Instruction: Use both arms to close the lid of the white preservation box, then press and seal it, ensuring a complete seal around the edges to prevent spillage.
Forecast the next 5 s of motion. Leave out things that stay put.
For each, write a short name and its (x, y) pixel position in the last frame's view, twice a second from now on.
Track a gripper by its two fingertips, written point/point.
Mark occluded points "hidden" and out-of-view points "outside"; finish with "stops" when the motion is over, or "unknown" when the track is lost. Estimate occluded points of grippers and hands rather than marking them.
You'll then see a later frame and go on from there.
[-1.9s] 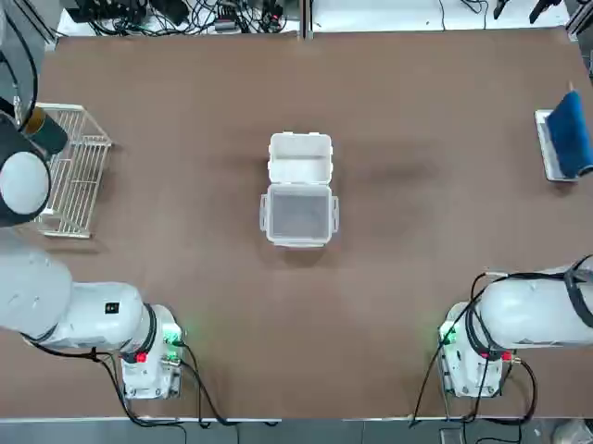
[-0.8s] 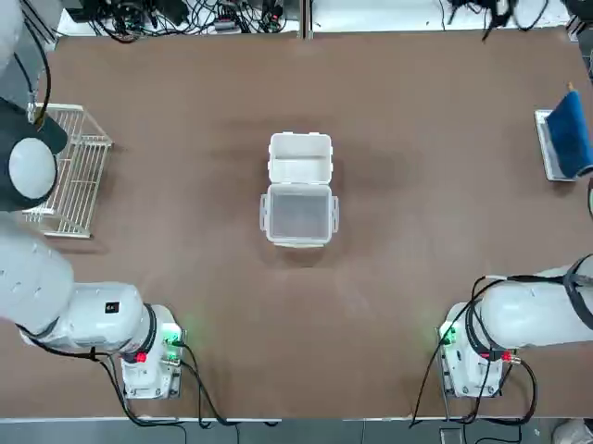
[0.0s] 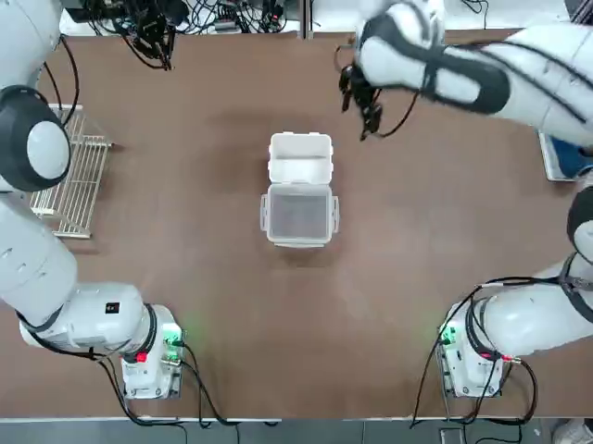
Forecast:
left gripper: (165, 69)/(171, 68) (177, 80)/(181, 79) (190, 92)/(194, 91) (201, 103)/(205, 102) (205, 106)/(208, 105) (205, 106)/(208, 105) (204, 106)/(208, 105) (203, 106)/(207, 105) (203, 105)/(207, 104) stops
right gripper: (344, 112)/(361, 141) (307, 188)/(316, 217) (301, 218)/(309, 247) (298, 229)/(305, 258) (298, 232)/(304, 255) (299, 238)/(302, 253) (300, 242)/(302, 251) (300, 243)/(303, 250) (300, 243)/(303, 248) (300, 241)/(302, 246) (299, 235)/(301, 240)

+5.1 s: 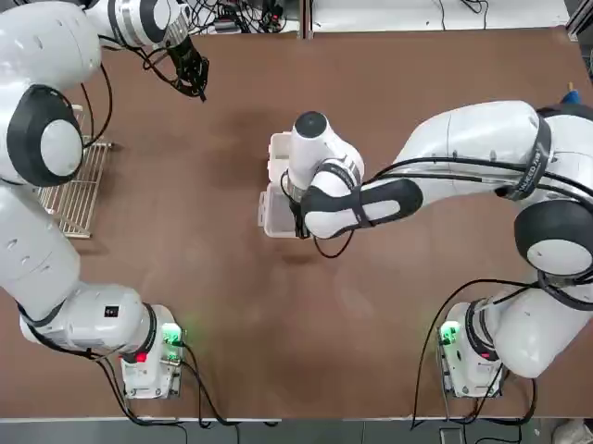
white plastic box with hinged lid: (299, 185) (299, 183) (299, 179) (299, 173) (299, 165) stops
left gripper: (202, 101)/(206, 100) (206, 104)/(209, 103) (205, 103)/(209, 102) (204, 100)/(207, 99) (203, 98)/(206, 97) (201, 96)/(205, 95) (202, 95)/(206, 94) (208, 102)/(211, 101) (221, 120)/(225, 119) (233, 141)/(236, 139) (244, 145)/(248, 143)
right gripper: (298, 234)/(301, 239) (297, 225)/(300, 228) (296, 210)/(298, 213) (296, 193)/(298, 196) (297, 169)/(300, 172) (302, 140)/(306, 141) (311, 115)/(315, 116) (319, 104)/(322, 105) (299, 139)/(303, 139) stops

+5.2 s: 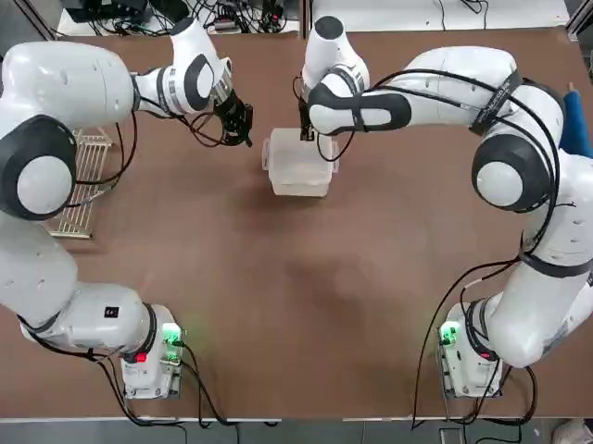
left gripper: (248, 146)/(252, 145) (256, 151)/(259, 149) (264, 155)/(267, 154) (264, 157)/(267, 155) (265, 159)/(268, 157) (265, 160)/(268, 158) (265, 160)/(268, 158) (265, 160)/(268, 158) (266, 160)/(268, 158) (266, 160)/(269, 158) (249, 149)/(253, 148)

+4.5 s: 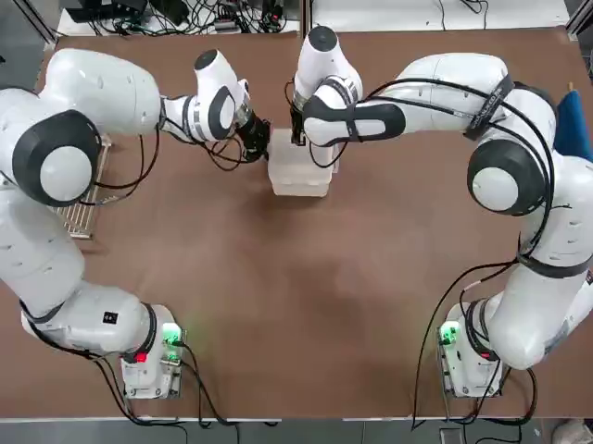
left gripper: (266, 160)/(269, 158) (249, 149)/(253, 148) (247, 132)/(251, 131) (272, 130)/(276, 128) (296, 137)/(300, 136) (311, 144)/(315, 142) (317, 149)/(321, 147) stops
right gripper: (293, 142)/(296, 144) (295, 140)/(299, 142) (310, 130)/(314, 131) (337, 128)/(341, 129) (347, 138)/(350, 139) (343, 149)/(346, 151) (338, 158)/(341, 160) (336, 160)/(339, 162) stops

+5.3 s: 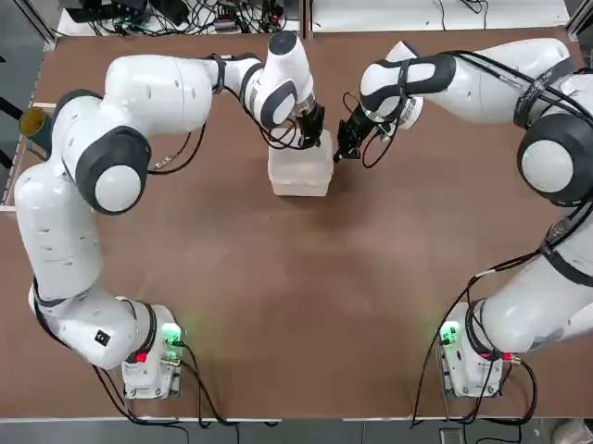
left gripper: (317, 147)/(321, 145) (317, 147)/(321, 145) (317, 146)/(321, 144) (315, 144)/(319, 142) (312, 140)/(316, 139) (295, 139)/(298, 138) (281, 142)/(285, 142) (277, 151)/(281, 151) stops
right gripper: (334, 160)/(336, 162) (333, 160)/(336, 162) (333, 161)/(336, 163) (333, 161)/(335, 163) (333, 160)/(335, 162) (339, 139)/(342, 141) (336, 108)/(339, 110) (326, 95)/(329, 97) (316, 109)/(319, 110) (306, 123)/(309, 124) (303, 126)/(307, 127)

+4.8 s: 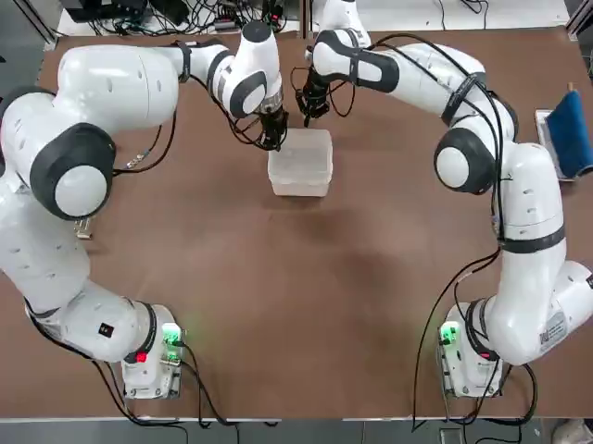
left gripper: (276, 151)/(280, 151) (276, 151)/(280, 151) (276, 151)/(280, 151) (276, 151)/(280, 151) (276, 151)/(280, 151) (276, 151)/(280, 151) (276, 150)/(280, 150) (275, 146)/(278, 146) (266, 134)/(270, 133) (247, 113)/(252, 110) (204, 81)/(218, 69)
right gripper: (304, 126)/(308, 127) (302, 127)/(306, 128) (301, 128)/(305, 129) (301, 128)/(305, 129) (301, 128)/(304, 129) (300, 128)/(304, 129) (300, 129)/(304, 130) (300, 129)/(304, 130) (301, 129)/(305, 130) (305, 124)/(309, 125) (329, 90)/(334, 94)

